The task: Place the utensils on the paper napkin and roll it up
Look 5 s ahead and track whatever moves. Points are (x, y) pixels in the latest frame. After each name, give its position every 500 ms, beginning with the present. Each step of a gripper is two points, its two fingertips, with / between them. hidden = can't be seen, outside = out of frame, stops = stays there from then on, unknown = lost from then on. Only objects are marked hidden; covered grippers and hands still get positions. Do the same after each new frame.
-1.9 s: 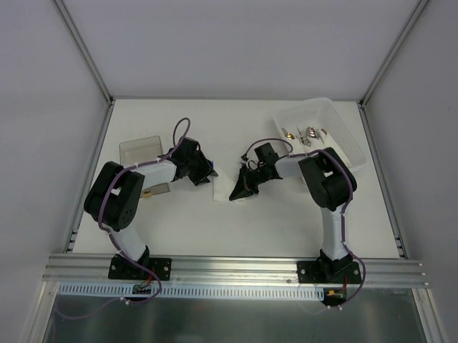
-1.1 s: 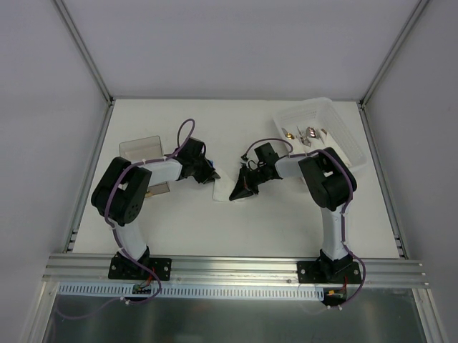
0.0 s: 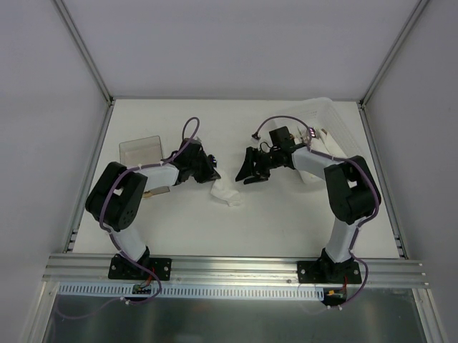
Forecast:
napkin roll with dark blue utensils: (224, 184) (227, 183) (232, 182) (236, 180) (237, 181) (238, 183) (239, 184) (240, 184) (238, 181) (240, 174) (238, 175)
robot's left gripper: (219, 177)/(220, 176) (223, 173)/(224, 173) (230, 170)/(231, 169) (237, 167)/(237, 167) (239, 167)/(240, 167) (242, 169)/(242, 169) (242, 169)/(243, 169) (243, 170)/(243, 170) (232, 156)/(236, 158) (225, 160)/(233, 164) (229, 166)/(239, 169)
robot's right gripper: (236, 179)/(244, 182) (240, 179)/(248, 181) (241, 177)/(250, 178) (243, 170)/(248, 169) (243, 170)/(247, 169) (241, 164)/(243, 164) (239, 160)/(241, 161) (239, 164)/(239, 164) (239, 161)/(239, 161) (243, 153)/(244, 153) (243, 156)/(243, 156)

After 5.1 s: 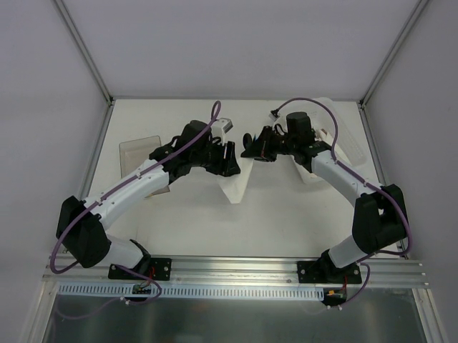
napkin roll with dark blue utensils: (238, 174) (239, 169) (239, 163) (240, 160) (240, 158) (241, 157) (242, 155) (240, 152) (233, 140) (230, 133) (230, 131)
robot's left gripper: (230, 167)/(240, 170) (232, 170)/(242, 173) (234, 167)/(243, 168) (235, 164)/(244, 164) (233, 168)/(242, 168) (233, 174)/(242, 174) (240, 178)/(244, 178) (242, 177)/(244, 177) (237, 163)/(238, 163) (237, 157)/(238, 157) (238, 155)/(239, 156)
robot's right gripper: (242, 155)/(242, 155) (240, 154)/(241, 154) (241, 146)/(241, 146) (241, 141)/(241, 141) (242, 140)/(242, 141) (242, 140)/(242, 140) (242, 137)/(242, 138) (239, 136)/(240, 137) (239, 133)/(243, 138) (234, 142)/(237, 146) (231, 146)/(232, 147)

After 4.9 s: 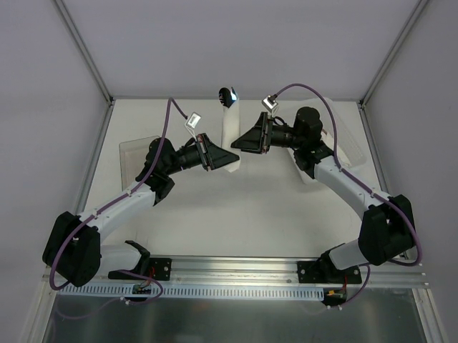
napkin roll with dark blue utensils: (230, 131) (230, 130) (236, 130) (263, 128) (314, 131) (324, 132) (318, 141) (311, 148) (309, 153) (307, 157) (307, 161)
white plastic basket: (320, 141) (320, 141) (320, 141) (320, 141) (320, 141) (320, 141) (320, 141) (319, 143) (317, 148) (315, 153) (314, 154)
napkin roll with gold utensils: (299, 152) (299, 152) (299, 152) (299, 152) (299, 152) (299, 152) (299, 152) (298, 154) (294, 158) (291, 162) (292, 164)
napkin roll with silver utensils: (325, 149) (325, 149) (325, 149) (325, 149) (325, 149) (325, 149) (325, 149) (324, 152) (322, 157) (320, 163) (319, 164)
robot's left gripper: (238, 155)/(238, 156) (238, 155)/(239, 155) (230, 155)/(238, 157) (221, 157)/(234, 160) (220, 161)/(235, 164) (221, 163)/(235, 165) (218, 166)/(234, 167) stops
robot's right gripper: (231, 145)/(233, 147) (231, 146)/(231, 146) (237, 145)/(237, 145) (271, 141)/(271, 141) (321, 141)/(321, 141) (330, 143)/(330, 143) (324, 152)/(324, 152) (316, 163)/(316, 163) (312, 169)/(312, 169) (311, 169)/(312, 169) (312, 173)/(312, 173)

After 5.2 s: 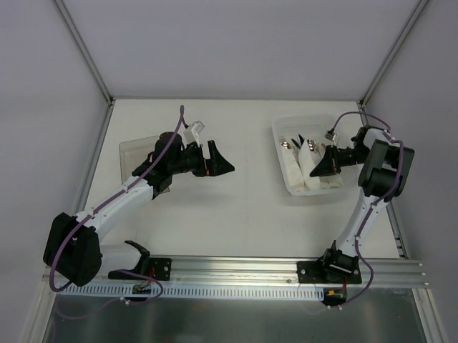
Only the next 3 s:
robot's left gripper: (218, 167)/(234, 167) (218, 167)/(234, 167) (219, 168)/(234, 168) (219, 168)/(234, 168) (216, 169)/(233, 168) (198, 162)/(220, 163) (193, 149)/(217, 150)
robot's right gripper: (311, 175)/(311, 175) (311, 175)/(311, 175) (312, 176)/(313, 177) (312, 182)/(317, 186) (314, 178)/(322, 181) (319, 161)/(336, 160) (287, 171)/(304, 163)

